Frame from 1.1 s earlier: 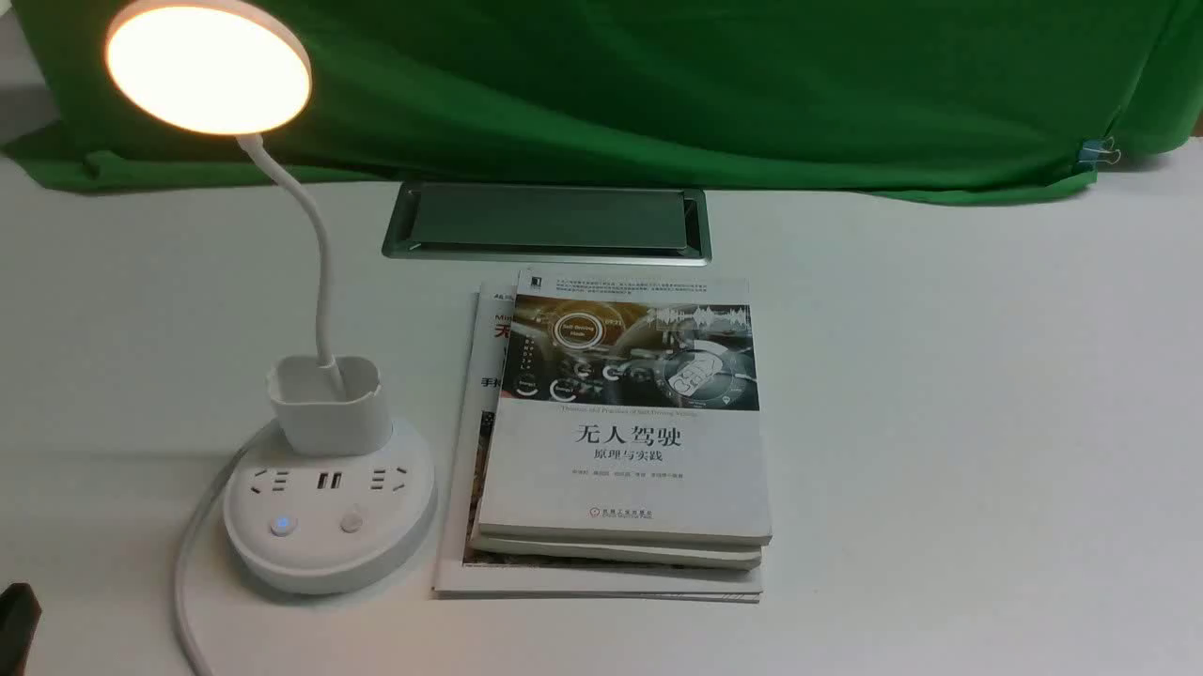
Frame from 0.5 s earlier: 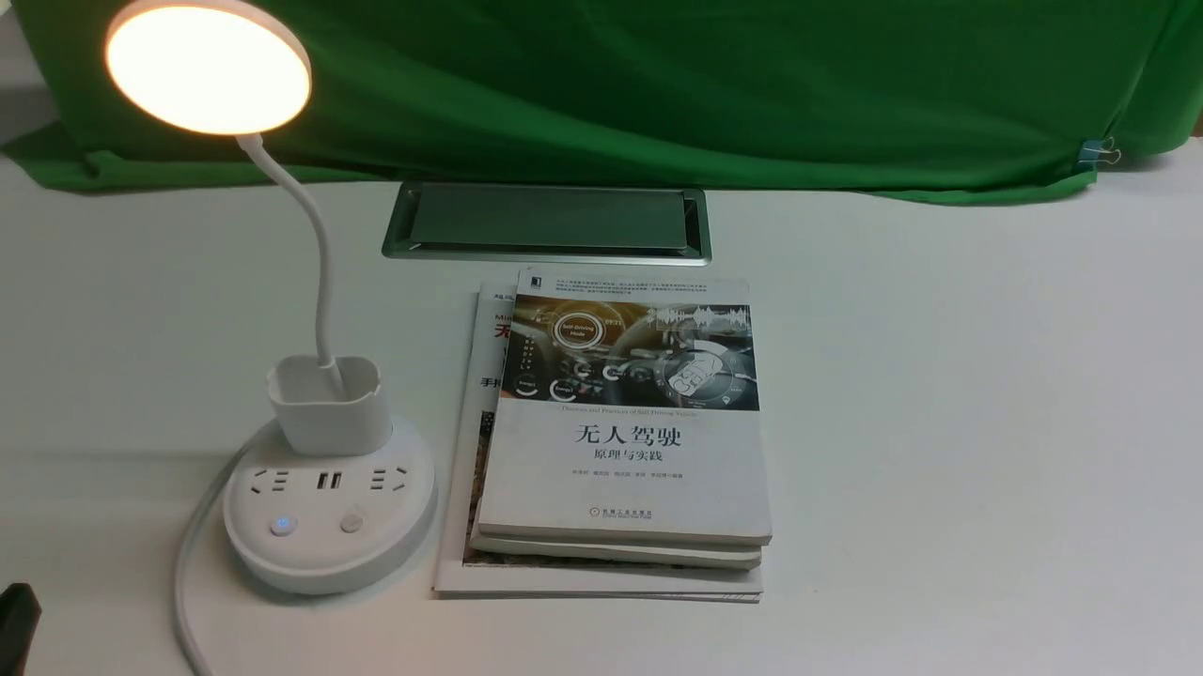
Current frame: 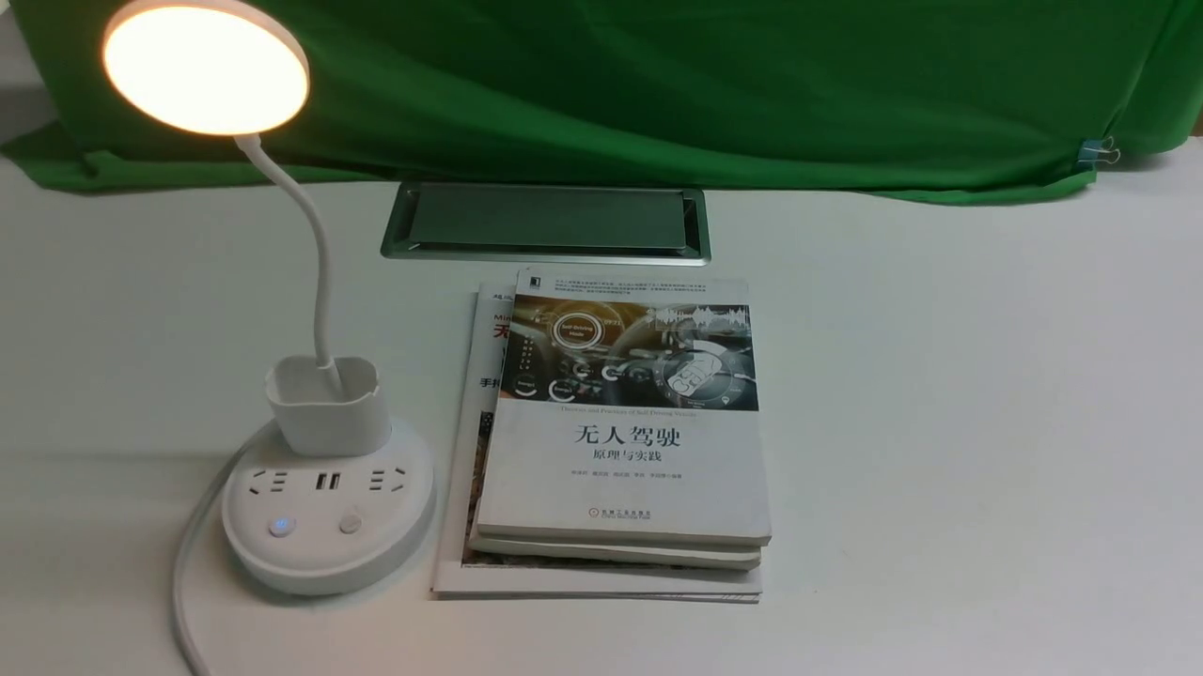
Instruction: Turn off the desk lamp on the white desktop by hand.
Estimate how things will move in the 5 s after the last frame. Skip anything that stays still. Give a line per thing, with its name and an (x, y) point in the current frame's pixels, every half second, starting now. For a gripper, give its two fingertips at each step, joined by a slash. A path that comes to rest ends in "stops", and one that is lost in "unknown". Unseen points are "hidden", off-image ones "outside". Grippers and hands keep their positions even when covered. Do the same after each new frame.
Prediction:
robot's left gripper: outside outside (185, 439)/(214, 436) (349, 501)/(351, 502) (370, 503)/(372, 504) (366, 478)/(368, 478) (353, 497)/(355, 498) (355, 520)/(357, 520) (346, 386)/(348, 387) (19, 188)/(22, 189) outside

